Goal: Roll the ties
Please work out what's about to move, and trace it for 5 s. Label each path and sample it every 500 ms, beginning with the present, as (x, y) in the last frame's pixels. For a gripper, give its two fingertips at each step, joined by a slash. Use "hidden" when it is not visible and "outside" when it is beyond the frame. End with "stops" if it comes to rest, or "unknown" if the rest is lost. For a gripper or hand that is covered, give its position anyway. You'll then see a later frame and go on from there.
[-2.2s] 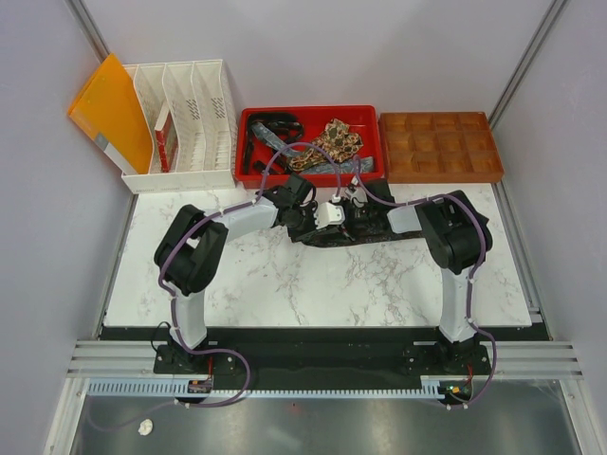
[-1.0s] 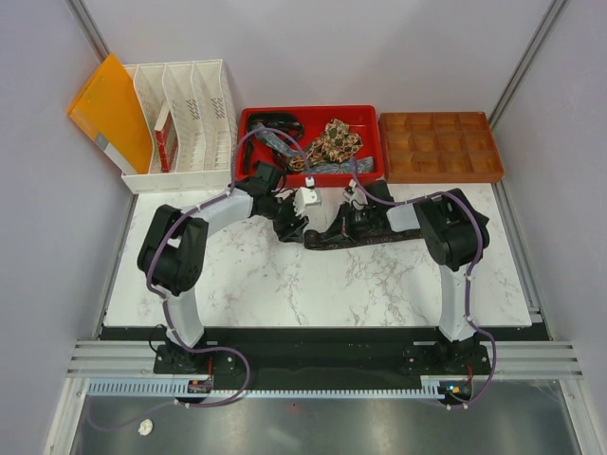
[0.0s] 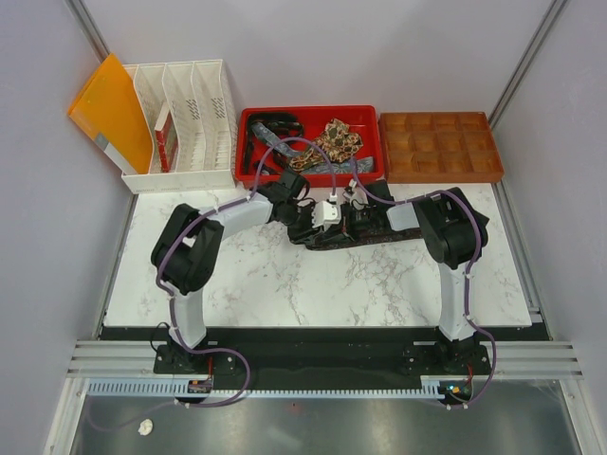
robot's left gripper: (313, 233)/(314, 244) (315, 238)/(315, 240) (314, 231)/(314, 234) (314, 230)/(313, 235) (314, 227)/(315, 240) (314, 223)/(324, 240) (323, 220)/(333, 240) (327, 233)/(338, 252) (330, 242)/(332, 247) stops
robot's right gripper: (322, 241)/(322, 241) (322, 240)/(323, 241) (332, 228)/(338, 236) (322, 234)/(324, 237) (325, 236)/(325, 236) (335, 239)/(335, 239) (336, 240)/(336, 240) (337, 244)/(337, 244) (338, 248)/(338, 248) (346, 235)/(349, 238) (347, 237)/(350, 240)

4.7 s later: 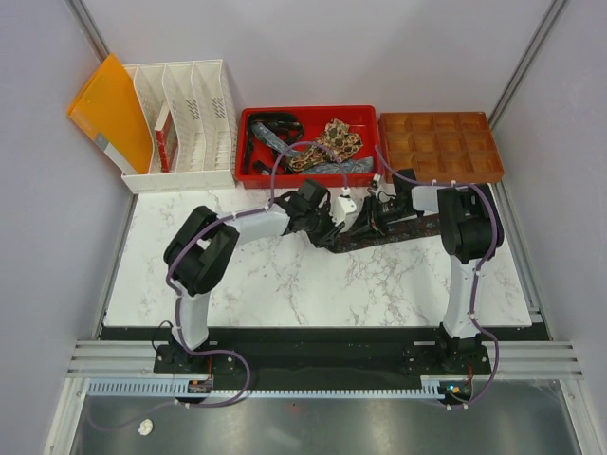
robot's left gripper: (332, 240)/(334, 245) (325, 238)/(325, 244) (322, 238)/(323, 243) (321, 238)/(322, 243) (321, 239)/(322, 244) (324, 239)/(328, 252) (316, 239)/(329, 262) (330, 232)/(344, 253) (337, 244)/(344, 256) (339, 244)/(341, 248) (333, 243)/(334, 248)
robot's right gripper: (348, 235)/(351, 238) (344, 236)/(347, 240) (339, 234)/(344, 241) (333, 234)/(337, 239) (333, 236)/(333, 236) (339, 241)/(339, 241) (344, 247)/(344, 247) (344, 247)/(344, 247) (344, 249)/(344, 249) (344, 246)/(345, 248) (345, 237)/(350, 243)

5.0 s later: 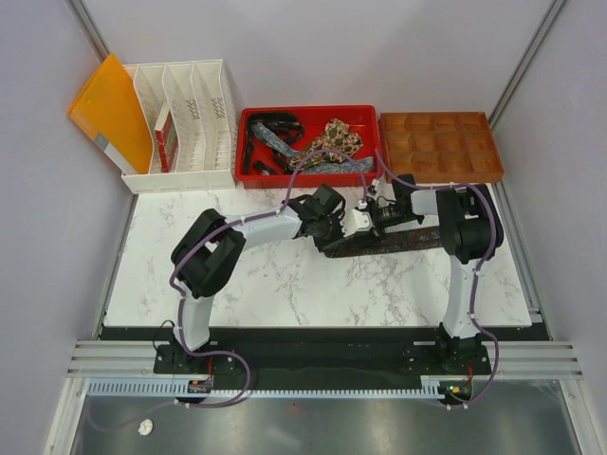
robot's left gripper: (333, 243)/(334, 248) (333, 243)/(334, 248) (332, 241)/(337, 258) (321, 241)/(334, 261) (340, 237)/(350, 255) (345, 244)/(349, 251) (345, 250)/(346, 252) stops
robot's right gripper: (345, 237)/(350, 243) (339, 238)/(344, 244) (344, 244)/(344, 244) (350, 249)/(350, 249) (350, 249)/(350, 249) (350, 249)/(350, 250) (350, 249)/(350, 250) (348, 245)/(350, 248) (346, 232)/(353, 240) (348, 237)/(355, 244) (349, 242)/(355, 249)

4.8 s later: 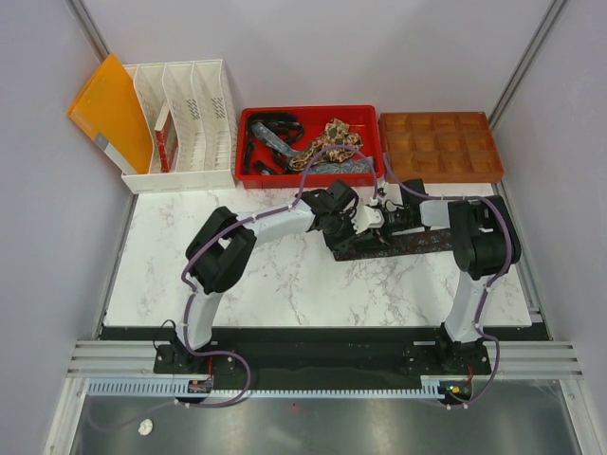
robot's left gripper: (344, 250)/(345, 253) (344, 249)/(346, 255) (330, 246)/(335, 265) (330, 240)/(336, 266) (341, 244)/(345, 263) (343, 249)/(344, 253) (342, 247)/(343, 252) (343, 248)/(343, 252) (343, 245)/(344, 254) (342, 242)/(344, 260) (334, 235)/(339, 259)
robot's right gripper: (349, 240)/(356, 247) (350, 246)/(350, 246) (351, 252)/(351, 252) (353, 253)/(353, 253) (351, 253)/(351, 253) (348, 250)/(349, 252) (353, 240)/(359, 245) (352, 241)/(359, 248) (354, 245)/(354, 245) (357, 246)/(357, 246) (360, 248)/(360, 248)

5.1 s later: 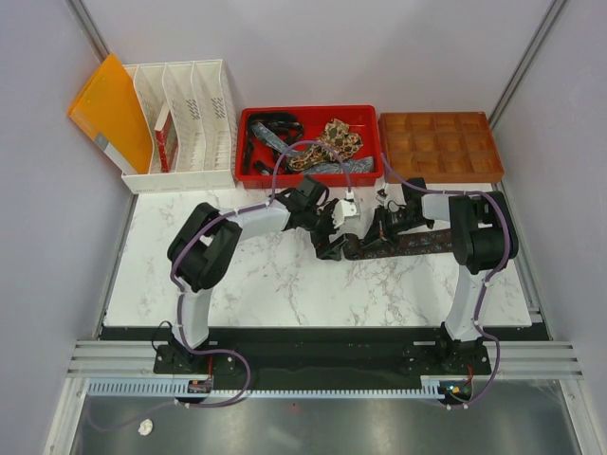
robot's left gripper: (336, 234)/(341, 258) (352, 230)/(356, 254) (352, 245)/(355, 261) (351, 246)/(354, 256) (341, 246)/(343, 255) (341, 246)/(343, 256) (341, 245)/(343, 256) (324, 228)/(333, 252) (330, 226)/(335, 255) (342, 240)/(345, 269) (345, 243)/(346, 263)
robot's right gripper: (360, 248)/(360, 248) (360, 248)/(360, 248) (360, 249)/(360, 249) (359, 250)/(359, 250) (352, 245)/(356, 249) (353, 238)/(360, 245) (352, 246)/(352, 246) (359, 251)/(359, 251) (357, 252)/(357, 252) (353, 255)/(353, 255) (353, 255)/(353, 255)

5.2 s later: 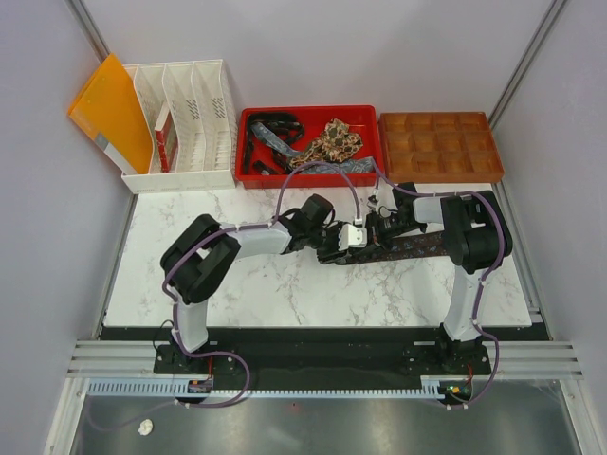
robot's right gripper: (352, 254)/(352, 254) (353, 252)/(353, 253) (357, 244)/(359, 245) (354, 232)/(361, 239) (350, 241)/(357, 247) (354, 251)/(354, 251) (360, 250)/(360, 250) (364, 252)/(364, 252) (364, 254)/(364, 254) (356, 253)/(356, 253) (354, 254)/(354, 254)

